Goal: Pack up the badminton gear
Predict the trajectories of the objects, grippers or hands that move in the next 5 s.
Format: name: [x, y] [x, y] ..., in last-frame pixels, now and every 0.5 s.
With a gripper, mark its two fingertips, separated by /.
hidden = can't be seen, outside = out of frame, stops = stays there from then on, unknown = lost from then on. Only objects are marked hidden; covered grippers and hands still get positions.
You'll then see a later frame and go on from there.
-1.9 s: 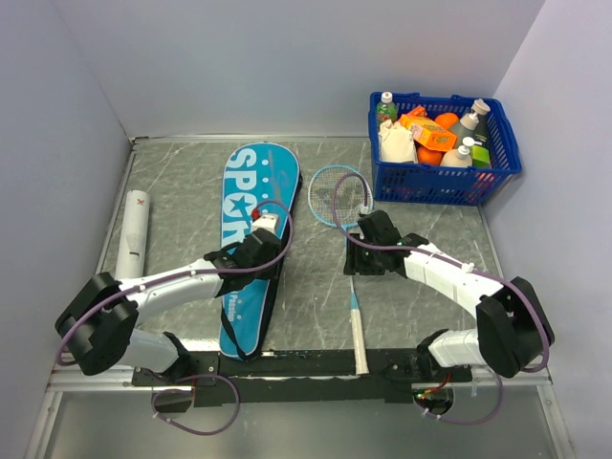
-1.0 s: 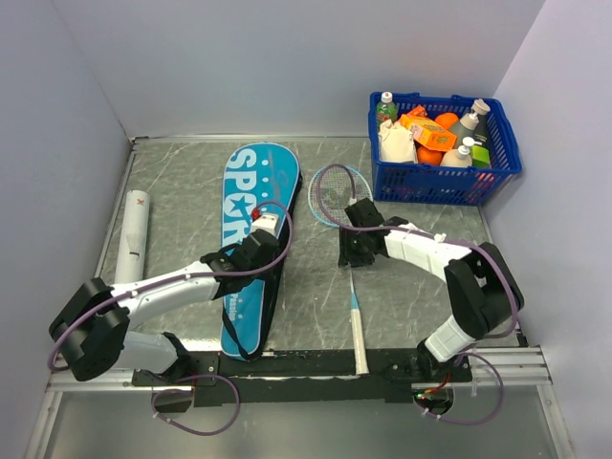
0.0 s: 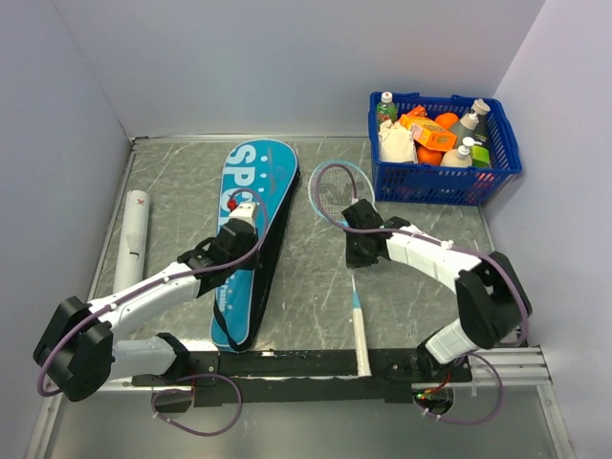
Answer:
blue badminton racket: [350, 259] [340, 286] [333, 302] [304, 283] [287, 245] [283, 228] [282, 229] [282, 229] [280, 229] [272, 228] [258, 229]
robot's left gripper: [258, 254]/[258, 254] [261, 248]/[261, 248] [262, 243]/[262, 243] [264, 242]/[264, 242] [266, 248]/[266, 248] [268, 252]/[269, 252] stops
robot's right gripper: [351, 265]/[351, 265] [347, 295]/[347, 295] [339, 310]/[339, 310] [305, 291]/[305, 291] [289, 249]/[289, 249] [282, 233]/[288, 233] [302, 258]/[315, 257] [308, 300]/[320, 301] [298, 309]/[310, 309] [297, 309]/[304, 309] [268, 307]/[274, 307]

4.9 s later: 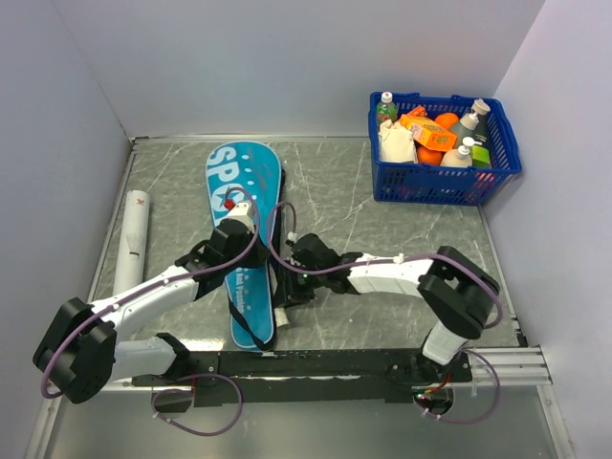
robot's left gripper: [270, 252]/[270, 252] [267, 260]/[268, 260] [251, 245]/[259, 244] [231, 275]/[231, 275] [216, 289]/[216, 289] [218, 296]/[218, 296] [220, 294]/[221, 294] [221, 294]/[221, 294] [221, 296]/[221, 296] [219, 292]/[219, 292] [244, 247]/[244, 247]
robot's right gripper: [272, 305]/[278, 305] [259, 308]/[271, 308] [274, 294]/[288, 292] [287, 298]/[296, 296] [285, 302]/[293, 300] [275, 305]/[283, 303] [270, 311]/[276, 309] [261, 315]/[264, 315] [245, 318]/[248, 318] [271, 300]/[281, 300] [298, 224]/[315, 227]

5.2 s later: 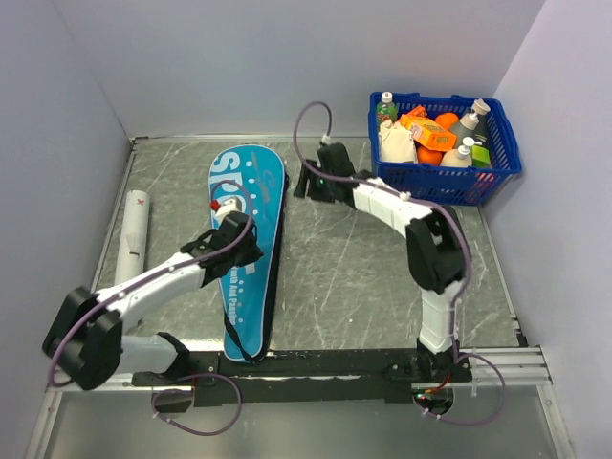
blue SPORT racket bag: [248, 243] [248, 243] [248, 243] [248, 243] [264, 249] [285, 257] [291, 269] [288, 260] [284, 249] stops
robot's left gripper: [259, 251]/[259, 251] [264, 258]/[264, 258] [263, 267]/[263, 267] [262, 273]/[262, 273] [264, 273]/[264, 273] [271, 270]/[272, 270] [277, 272]/[277, 272] [292, 329]/[292, 329] [285, 331]/[285, 331] [252, 303]/[252, 303] [241, 300]/[242, 300]
robot's right gripper: [295, 195]/[312, 198] [284, 191]/[302, 193] [278, 196]/[294, 198] [277, 197]/[277, 198] [304, 209]/[304, 209] [336, 226]/[336, 226] [342, 238]/[342, 238] [338, 227]/[338, 227] [333, 217]/[333, 217] [338, 222]/[338, 222] [340, 256]/[340, 256]

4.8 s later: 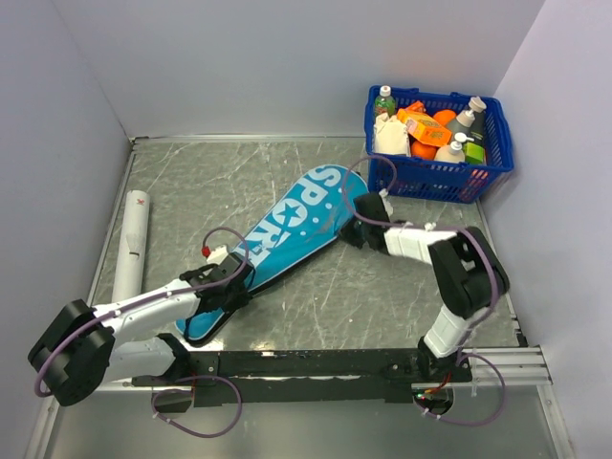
blue SPORT racket bag: [281, 246] [292, 252] [304, 248] [316, 245] [319, 244] [318, 244] [318, 244] [318, 244] [310, 241] [302, 239] [292, 238]
robot's left gripper: [246, 301]/[246, 300] [235, 292]/[235, 292] [245, 274]/[246, 273] [254, 255]/[254, 255] [269, 250]/[269, 250] [271, 251]/[271, 251] [269, 257]/[269, 257] [268, 259]/[268, 259] [270, 263]/[270, 263] stops
robot's right gripper: [337, 236]/[337, 236] [345, 266]/[345, 266] [362, 263]/[362, 263] [365, 263]/[377, 271] [395, 258]/[406, 267] [401, 260]/[407, 266] [401, 260]/[405, 264] [401, 262]/[401, 262] [382, 260]/[382, 260] [354, 260]/[354, 260] [296, 269]/[296, 269]

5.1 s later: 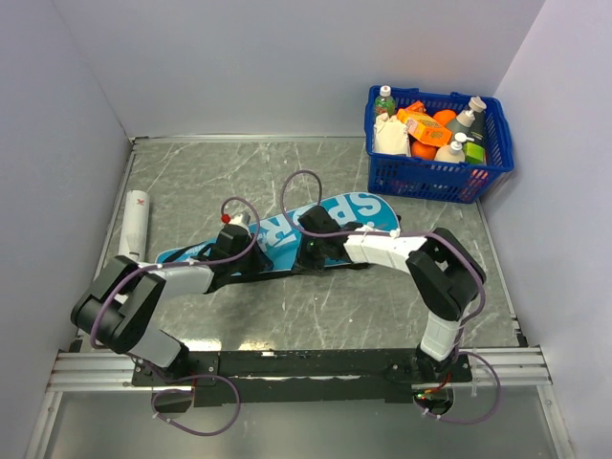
blue SPORT racket bag: [291, 238] [303, 246] [331, 264] [332, 264] [332, 264] [340, 261] [355, 258] [358, 256] [373, 249] [377, 247] [386, 251]
robot's left gripper: [272, 264]/[272, 263] [262, 236]/[265, 235] [248, 257]/[249, 257] [250, 281]/[258, 280] [255, 303]/[265, 303] [265, 300]/[270, 300] [278, 292]/[282, 292] [264, 271]/[278, 271] [237, 297]/[254, 293] [229, 287]/[248, 281] [257, 276]/[257, 276]
robot's right gripper: [293, 270]/[293, 270] [311, 271]/[311, 271] [363, 268]/[363, 268] [363, 277]/[363, 277] [362, 279]/[362, 279] [333, 293]/[333, 293] [274, 315]/[274, 315] [278, 306]/[278, 306] [294, 286]/[294, 286] stops

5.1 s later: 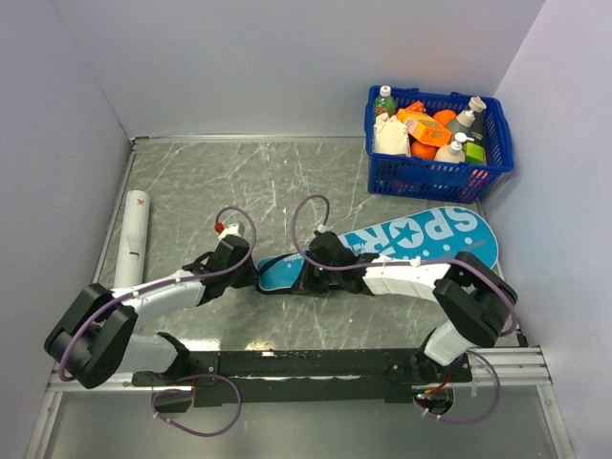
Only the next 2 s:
blue SPORT racket bag: [387, 251] [386, 254] [381, 257] [371, 261] [368, 263]
robot's left gripper: [258, 276]/[259, 275] [257, 279]/[258, 279] [253, 284]/[253, 284] [226, 269]/[233, 266] [189, 247]/[218, 233]
robot's right gripper: [291, 290]/[291, 290] [258, 292]/[258, 292] [254, 294]/[268, 296] [314, 269]/[340, 274] [341, 238]/[374, 240]

